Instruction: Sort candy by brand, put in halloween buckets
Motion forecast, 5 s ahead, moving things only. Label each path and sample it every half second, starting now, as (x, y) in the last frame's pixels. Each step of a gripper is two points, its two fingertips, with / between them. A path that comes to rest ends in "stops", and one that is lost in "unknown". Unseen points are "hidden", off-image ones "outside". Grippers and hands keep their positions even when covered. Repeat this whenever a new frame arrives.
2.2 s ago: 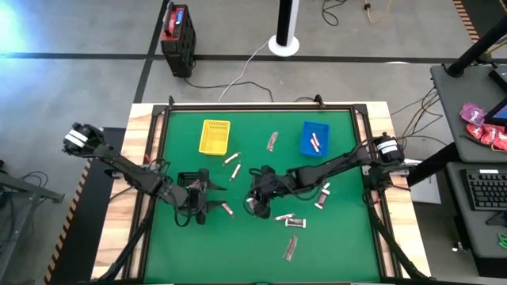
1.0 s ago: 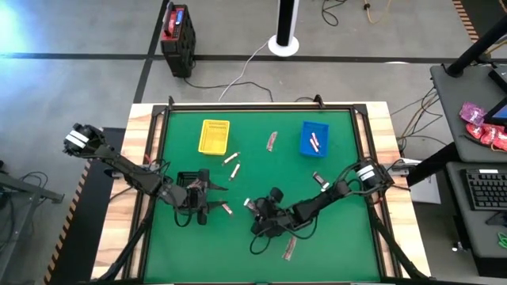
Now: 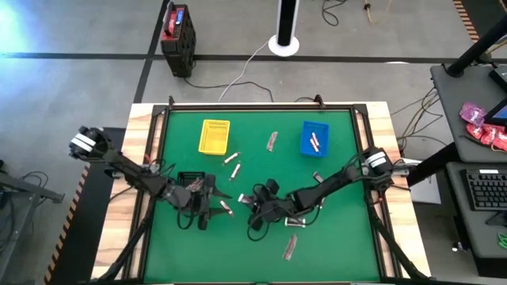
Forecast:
brown mini chocolate bar: (248, 200) (241, 201) (236, 202) (234, 196) (226, 168) (218, 140) hidden (215, 145) stops
left gripper: (233, 198)/(231, 211) (234, 198)/(232, 210) (235, 199)/(233, 208) (233, 196)/(232, 198) (225, 168)/(225, 170) (213, 140)/(215, 143) (210, 139)/(213, 144) (213, 143)/(218, 152) (220, 152)/(221, 159) stops
right gripper: (248, 199)/(246, 203) (241, 200)/(239, 203) (236, 200)/(235, 204) (237, 194)/(235, 200) (246, 172)/(242, 183) (255, 156)/(250, 168) (260, 159)/(254, 170) (273, 163)/(268, 173) (289, 172)/(284, 181) (303, 182)/(297, 189) (318, 192)/(310, 197)

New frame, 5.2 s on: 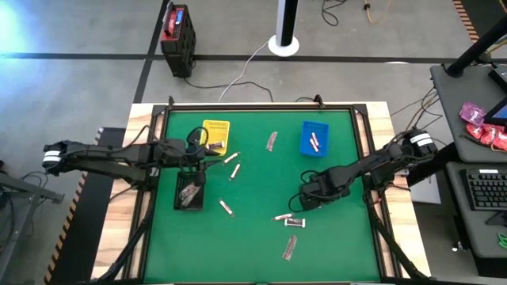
brown mini chocolate bar: (322, 199) hidden (289, 187) (268, 191) (258, 192) (256, 190) (254, 187) (220, 144) (213, 136) stops
left gripper: (221, 154)/(223, 161) (223, 154)/(225, 162) (230, 165)/(229, 172) (244, 176)/(240, 187) (250, 180)/(246, 191) (250, 180)/(248, 187) (251, 180)/(250, 184) (219, 142)/(220, 144) (211, 134)/(212, 136) (209, 133)/(214, 140) (216, 149)/(219, 157)
right gripper: (323, 196)/(315, 200) (320, 196)/(317, 199) (292, 188)/(289, 191) (272, 195)/(270, 197) (264, 195)/(263, 199) (265, 193)/(262, 199) (265, 190)/(262, 198) (266, 182)/(261, 190) (266, 180)/(262, 188) (267, 180)/(263, 189) (267, 167)/(264, 177)

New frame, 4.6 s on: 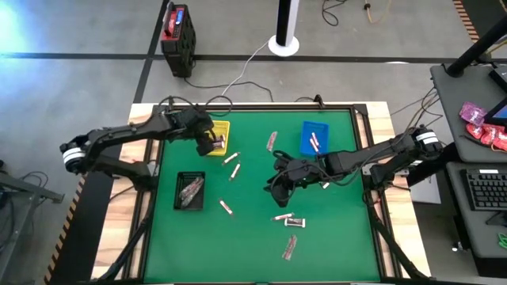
wrapped red licorice: (272, 141) (272, 141) hidden (272, 141) hidden hidden hidden (242, 196) (239, 200) (232, 200) (208, 196)
left gripper: (208, 132)/(215, 141) (218, 153)/(220, 161) (215, 168)/(215, 177) (212, 164)/(214, 173) (211, 163)/(213, 171) (212, 164)/(214, 172) (218, 173)/(219, 182) (231, 189)/(228, 200) (240, 197)/(236, 206) (233, 199)/(232, 201) (207, 195)/(207, 197)
right gripper: (267, 180)/(263, 189) (268, 164)/(264, 173) (267, 145)/(268, 155) (267, 138)/(275, 145) (268, 141)/(273, 144) (266, 144)/(269, 145) (256, 166)/(258, 168) (247, 197)/(247, 200) (244, 201)/(245, 205) (246, 198)/(244, 206) (248, 194)/(244, 204)

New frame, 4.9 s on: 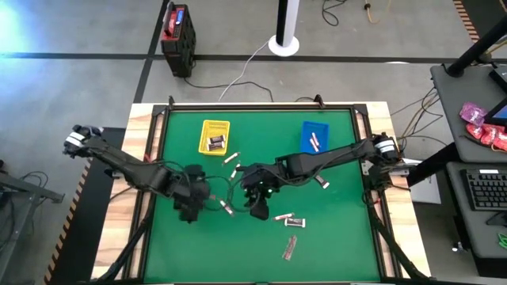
wrapped red licorice: (208, 196) hidden hidden hidden (195, 186) stops
left gripper: (209, 196)/(208, 198) (199, 191)/(200, 193) (190, 186)/(197, 191) (193, 189)/(203, 195) (196, 190)/(207, 200) (198, 189)/(208, 202) stops
right gripper: (248, 194)/(244, 204) (248, 194)/(244, 204) (248, 194)/(243, 203) (244, 195)/(241, 206) (236, 199)/(235, 210) (229, 204)/(227, 212) (229, 206)/(228, 209) (244, 194)/(243, 196) (278, 165)/(278, 168) (305, 141)/(307, 146) (300, 149)/(304, 157)

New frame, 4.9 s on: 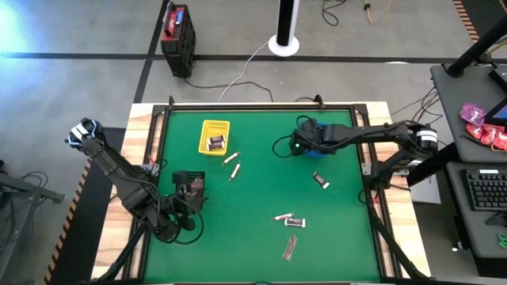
brown mini chocolate bar: (295, 222) (295, 222) (295, 222) (295, 222) (288, 221) (277, 218) (265, 216) (252, 198) (237, 172) (222, 145) (217, 140)
left gripper: (200, 186)/(208, 199) (213, 195)/(215, 206) (227, 198)/(226, 208) (235, 198)/(233, 208) (240, 201)/(238, 210) (248, 204)/(245, 214) (255, 208)/(252, 218) (249, 194)/(246, 203) (235, 169)/(233, 175) (220, 144)/(220, 147) (214, 137)/(217, 143)
right gripper: (301, 140)/(306, 148) (294, 183)/(294, 193) (292, 209)/(290, 220) (292, 218)/(289, 226) (285, 218)/(283, 224) (275, 216)/(273, 220) (264, 214)/(263, 217) (261, 205)/(259, 209) (262, 191)/(259, 197) (264, 177)/(260, 186) (264, 174)/(260, 183)

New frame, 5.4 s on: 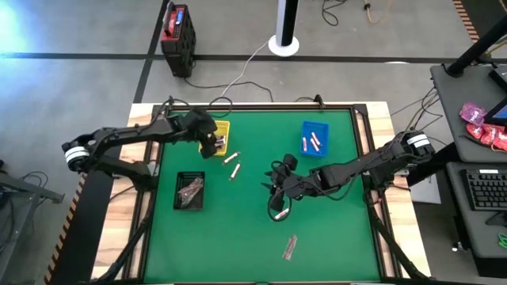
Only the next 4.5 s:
pink and white candy roll: (282, 214) (282, 214) (282, 214) (282, 213) (282, 213) hidden hidden hidden (309, 140) (309, 140)
left gripper: (212, 135)/(217, 144) (219, 154)/(222, 164) (227, 172)/(227, 184) (229, 176)/(229, 188) stops
right gripper: (264, 173)/(261, 183) (271, 189)/(269, 199) (277, 205)/(277, 216) (279, 210)/(279, 217) (280, 211)/(280, 215) (292, 180)/(292, 183) (303, 148)/(304, 151) (304, 137)/(307, 143) (292, 178)/(294, 188) (287, 225)/(291, 235)

